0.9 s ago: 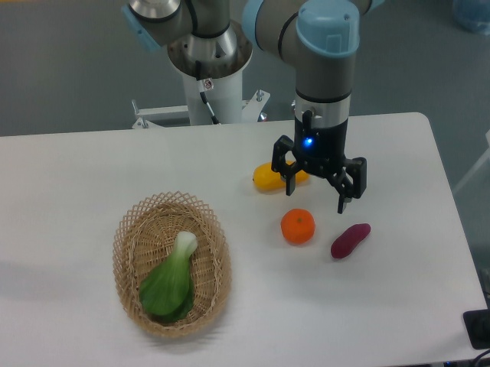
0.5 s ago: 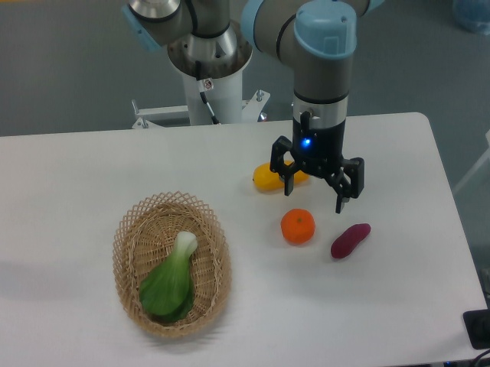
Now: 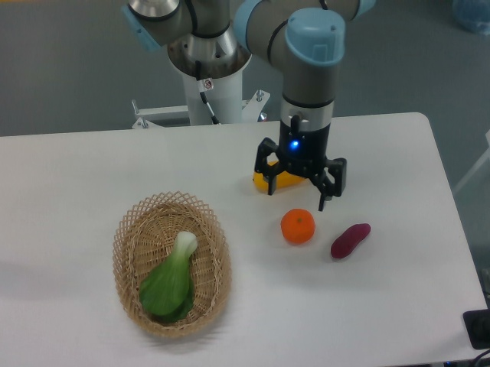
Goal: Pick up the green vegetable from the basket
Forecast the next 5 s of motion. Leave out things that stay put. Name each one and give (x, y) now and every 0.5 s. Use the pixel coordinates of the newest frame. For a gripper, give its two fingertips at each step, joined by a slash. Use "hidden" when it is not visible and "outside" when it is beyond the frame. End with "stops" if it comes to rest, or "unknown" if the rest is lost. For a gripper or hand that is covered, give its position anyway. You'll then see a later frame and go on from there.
green bok choy: (170, 281) (170, 281) (170, 281) (170, 281) (170, 281) (170, 281) (168, 281) (187, 279) (239, 269) (285, 242) (320, 214)
gripper: (320, 209)/(274, 193) (272, 217)/(228, 203) (220, 244)/(178, 231) (198, 256)/(159, 241) (200, 257)/(163, 243) (200, 258)/(164, 243) (189, 255)/(174, 250) (202, 252)/(187, 247) (255, 243)/(239, 238) (315, 225)/(299, 218) (345, 189)/(328, 182)

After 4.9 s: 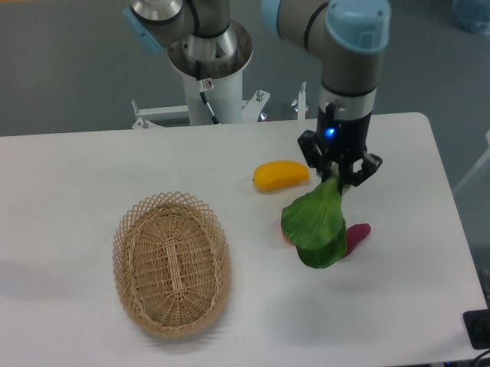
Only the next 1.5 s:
green bok choy: (318, 216) (328, 206) (332, 206) (334, 206)
gripper: (342, 194)/(325, 186) (352, 183)/(335, 176) (355, 183)/(338, 176) (357, 184)/(339, 177)

